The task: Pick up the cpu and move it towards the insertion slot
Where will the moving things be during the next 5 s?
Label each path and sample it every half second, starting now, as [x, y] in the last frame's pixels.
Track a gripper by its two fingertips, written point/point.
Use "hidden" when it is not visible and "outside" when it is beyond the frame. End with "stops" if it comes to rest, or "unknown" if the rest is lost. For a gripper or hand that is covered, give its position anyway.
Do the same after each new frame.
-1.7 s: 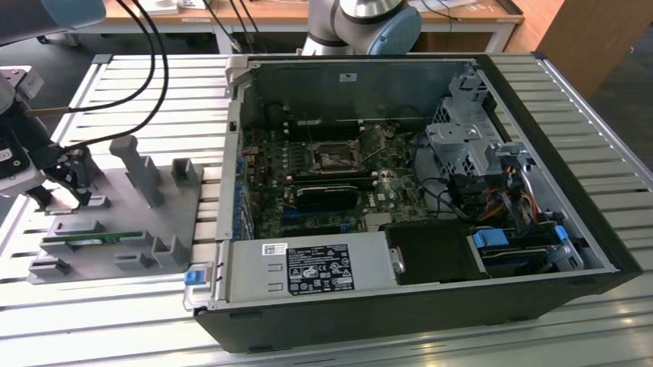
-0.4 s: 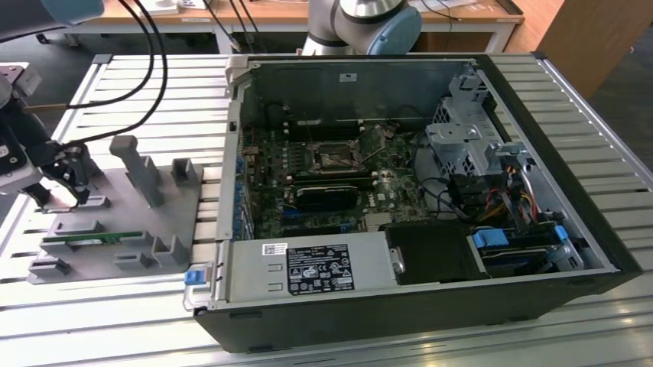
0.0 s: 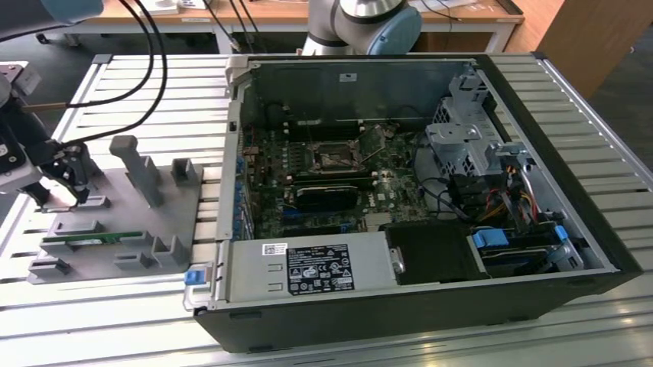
silver square CPU: [60, 200] [59, 199] [57, 198] [56, 197] [55, 195] [53, 194] [52, 192] [51, 191] stops
gripper: [85, 197]/[53, 199] [85, 196]/[52, 199] [84, 195]/[52, 198] [83, 194]/[50, 197] [82, 193]/[49, 195] [80, 191]/[47, 193] [79, 190]/[46, 192] [78, 189]/[45, 191] stops

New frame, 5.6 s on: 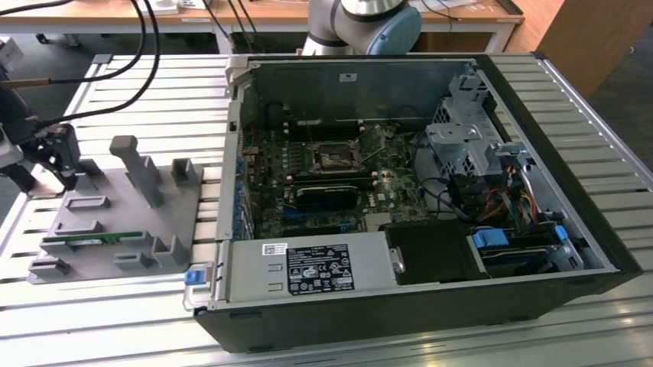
silver square CPU: [46, 186] [45, 184] [44, 183] [43, 182] [42, 181] [41, 180] [40, 179] [39, 178] [38, 176] [36, 175] [34, 173]
gripper: [74, 184]/[39, 186] [73, 183]/[38, 185] [72, 182]/[37, 184] [71, 180]/[36, 183] [70, 180]/[35, 182] [69, 179]/[35, 181] [68, 178]/[33, 180] [67, 177]/[32, 179] [66, 175]/[31, 177] [65, 174]/[29, 176] [62, 171]/[27, 173]

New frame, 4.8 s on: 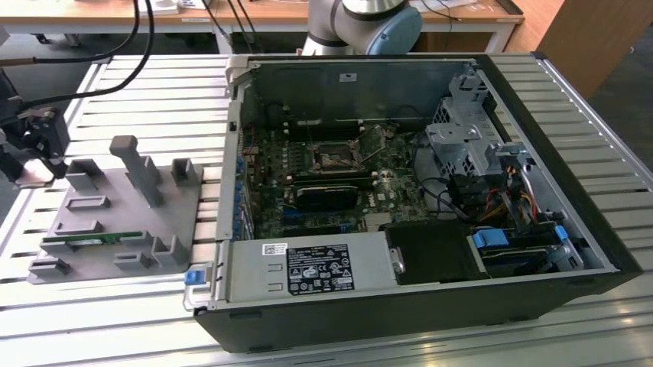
silver square CPU: [35, 174] [32, 171] [28, 168] [24, 165] [21, 162] [17, 158] [12, 153] [7, 148] hidden hidden hidden
gripper: [63, 172]/[28, 174] [61, 170]/[25, 172] [58, 166]/[21, 168] [56, 164]/[19, 166] [53, 161]/[16, 163] [50, 158]/[13, 160] [46, 153]/[8, 155] [41, 147]/[2, 149] [35, 140]/outside [27, 132]/outside [19, 122]/outside

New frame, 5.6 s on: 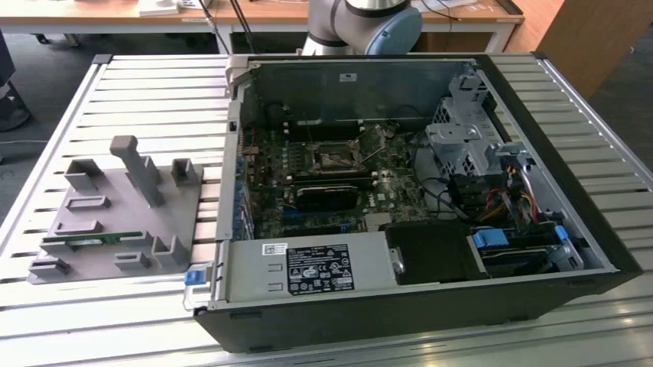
gripper: [10, 112]/outside [5, 106]/outside outside outside [7, 100]/outside [15, 100]/outside [22, 100]/outside [28, 100]/outside [34, 100]/outside [41, 99]/outside [48, 99]/[3, 101]

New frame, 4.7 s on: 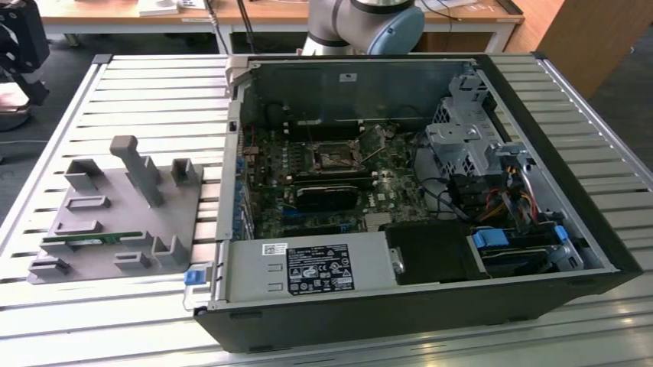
silver square CPU: [7, 97] [13, 97] [18, 97] [22, 97] [26, 97] [29, 97] [32, 97] [36, 97] [39, 97] [42, 97] [45, 96]
gripper: [44, 99]/outside [50, 99]/[5, 101] [54, 99]/[10, 101] [58, 99]/[13, 101] [61, 99]/[17, 100] [65, 99]/[20, 100] [68, 99]/[24, 100] [71, 99]/[27, 100] [74, 98]/[30, 100] stops

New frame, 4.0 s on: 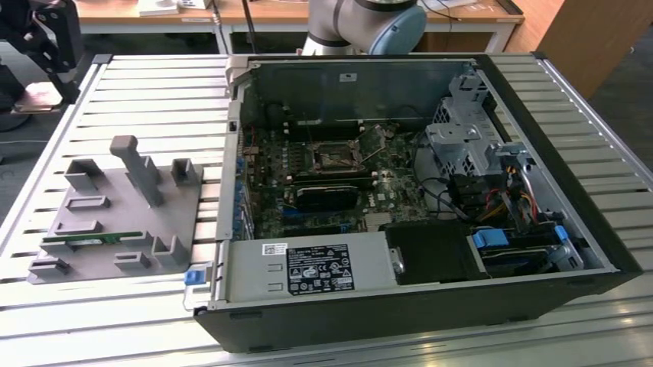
silver square CPU: [39, 97] [42, 97] [45, 96] [48, 96] [52, 96] [56, 96] [60, 96] [64, 96] [69, 96] [75, 96] [80, 96]
gripper: [74, 98]/[30, 100] [77, 98]/[33, 100] [79, 98]/[35, 100] [82, 98]/[38, 100] [86, 98]/[42, 100] [90, 98]/[46, 100] [94, 98]/[50, 99] [98, 98]/[55, 99] [102, 98]/[59, 99] [107, 98]/[64, 99] [112, 97]/[69, 99]

